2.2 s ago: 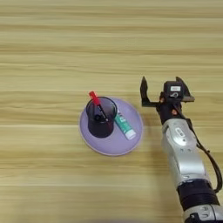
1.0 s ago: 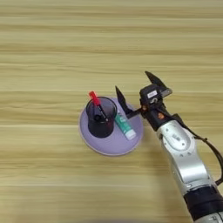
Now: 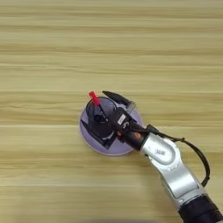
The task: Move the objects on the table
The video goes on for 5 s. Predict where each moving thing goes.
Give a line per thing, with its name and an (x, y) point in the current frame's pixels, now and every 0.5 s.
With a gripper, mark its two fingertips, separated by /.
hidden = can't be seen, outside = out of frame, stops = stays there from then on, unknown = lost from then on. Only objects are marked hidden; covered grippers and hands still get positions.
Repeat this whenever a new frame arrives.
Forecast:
black mesh pen holder: (101, 117) (101, 117) (101, 117) (101, 117) (101, 117) (101, 117) (102, 117) (101, 117) (102, 113) (105, 108) (110, 102)
red-capped marker: (101, 111) (101, 111) (101, 111) (101, 111) (101, 111) (101, 111) (101, 111) (101, 110) (102, 106) (105, 101) (110, 95)
black marker: (98, 118) (98, 118) (98, 118) (98, 118) (98, 118) (98, 118) (96, 117) (96, 116) (97, 112) (99, 107) (104, 101)
black robot gripper: (81, 120)/(102, 92) (80, 128)/(98, 98) (84, 126)/(99, 97) (83, 129)/(100, 101) (83, 128)/(99, 103) (87, 123)/(96, 108) (91, 119)/(97, 111) (92, 118)/(97, 111) (94, 114)/(99, 107) (96, 109)/(102, 102) (101, 103)/(107, 95)

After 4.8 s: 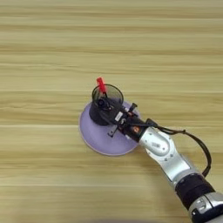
black mesh pen holder: (106, 105) (116, 99) (127, 94) (139, 90) (159, 94) (171, 105) (171, 108) (172, 109) (170, 111) stops
red-capped marker: (106, 97) (115, 91) (127, 87) (140, 83) (160, 87) (172, 98) (172, 101) (172, 102) (172, 104) stops
black marker: (100, 104) (109, 97) (121, 92) (133, 86) (152, 89) (163, 99) (162, 100) (163, 103) (167, 109) (169, 111) (169, 111)
black robot gripper: (98, 106)/(103, 98) (107, 99)/(112, 91) (119, 93)/(125, 85) (132, 88)/(139, 80) (151, 91)/(159, 83) (162, 100)/(169, 93) (160, 102)/(168, 95) (160, 104)/(170, 97) (158, 109)/(176, 98) (157, 109)/(180, 98) (156, 107)/(182, 96)

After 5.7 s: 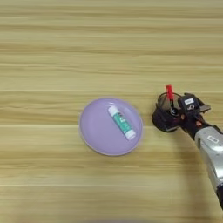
black mesh pen holder: (169, 112) (169, 112) (169, 112) (169, 112) (169, 112) (169, 111) (169, 109) (168, 107) (167, 105) stops
red-capped marker: (172, 105) (172, 105) (172, 105) (172, 105) (172, 105) (173, 104) (173, 102) (172, 101) (171, 100) (169, 99) (167, 99)
black marker: (169, 111) (169, 111) (169, 111) (169, 111) (170, 112) (172, 110) (173, 106) (175, 103) (176, 98) (177, 93) (177, 88)
black robot gripper: (156, 104)/(185, 93) (158, 106)/(187, 94) (160, 109)/(190, 96) (159, 109)/(188, 97) (162, 108)/(184, 99) (166, 105)/(181, 98) (169, 100)/(181, 95) (171, 96)/(181, 92) (172, 92)/(182, 88) (173, 86)/(182, 83) (174, 81)/(183, 78)

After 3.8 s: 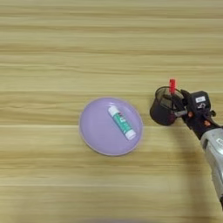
red-capped marker: (172, 100) (170, 99) (168, 99) stops
black marker: (176, 100) (176, 95) (177, 90) (183, 86) (200, 88) (206, 97) (202, 108) (198, 114) (194, 116) (190, 118) (184, 122)
black robot gripper: (172, 94)/(182, 90) (173, 88)/(182, 85) (173, 83)/(183, 80) (180, 78)/(189, 75) (197, 80)/(206, 78) (200, 88)/(210, 87) (195, 98)/(204, 96) (191, 106)/(200, 104) (190, 114)/(199, 112) (189, 120)/(198, 117) (184, 123)/(196, 121)

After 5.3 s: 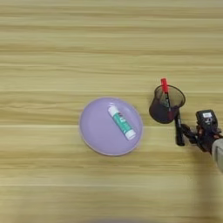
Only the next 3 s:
black robot gripper: (182, 124)/(200, 120) (177, 123)/(206, 117) (175, 117)/(204, 111) (173, 111)/(202, 105) (171, 106)/(200, 99) (163, 92)/(191, 85) (157, 94)/(183, 87)

